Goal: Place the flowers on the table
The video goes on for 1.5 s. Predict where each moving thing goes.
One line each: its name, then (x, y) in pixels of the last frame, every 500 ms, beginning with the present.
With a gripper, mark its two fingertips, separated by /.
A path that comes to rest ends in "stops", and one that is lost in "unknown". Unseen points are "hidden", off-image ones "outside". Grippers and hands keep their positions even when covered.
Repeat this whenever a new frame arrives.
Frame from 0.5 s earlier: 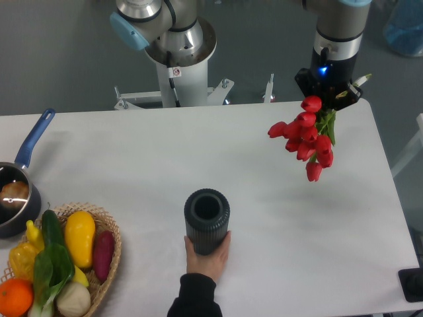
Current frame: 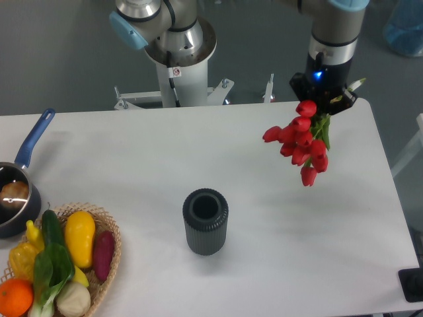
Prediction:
red tulip bouquet: (308, 136) (288, 163) (269, 190) (261, 195)
gripper: (319, 120)/(316, 118) (300, 140)/(294, 138) (312, 150)/(273, 139) (311, 147)/(273, 135)

